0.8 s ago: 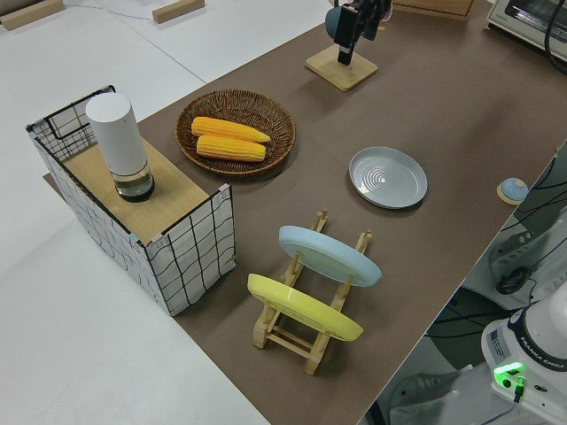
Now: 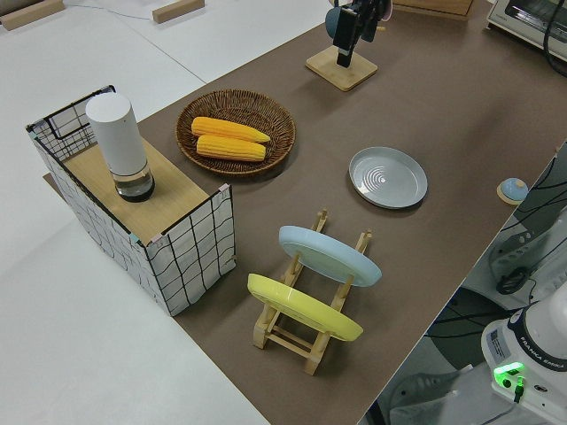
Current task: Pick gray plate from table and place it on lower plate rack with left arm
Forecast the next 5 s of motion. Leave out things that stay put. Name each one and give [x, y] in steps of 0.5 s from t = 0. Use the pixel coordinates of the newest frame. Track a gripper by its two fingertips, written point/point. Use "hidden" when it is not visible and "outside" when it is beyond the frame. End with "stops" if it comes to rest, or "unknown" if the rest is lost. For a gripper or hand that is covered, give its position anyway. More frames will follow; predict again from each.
gray plate: [388, 177] [388, 177] [388, 177] [388, 177] [388, 177] [386, 175] [382, 170] [374, 154] [368, 159] [363, 175] [358, 191]
robot gripper: [343, 66]/[367, 40] [341, 88]/[364, 62] [339, 110]/[362, 85] [347, 147]/[367, 122] [356, 186]/[374, 161] [363, 202]/[374, 183] [365, 192]/[368, 186] [361, 171]/[362, 167] [358, 166]/[360, 162] [357, 171]/[359, 167] [356, 177]/[358, 171]

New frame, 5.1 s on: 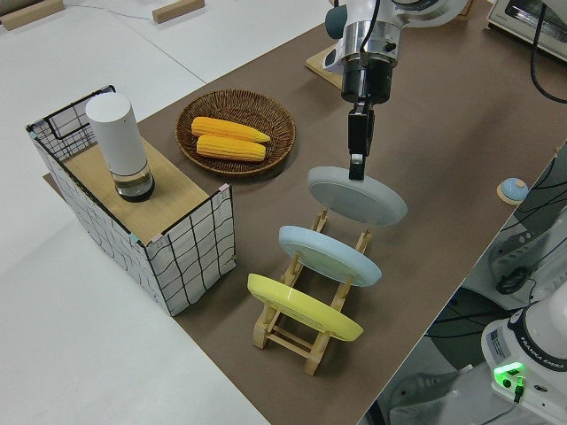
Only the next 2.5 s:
gray plate: [357, 196] [354, 203] [351, 211] [349, 217] stops
robot gripper: [356, 178]/[358, 173] [356, 182]/[358, 172] [355, 187]/[359, 172] [358, 180]/[362, 162] [373, 130]/[379, 115] [384, 96]/[391, 84]

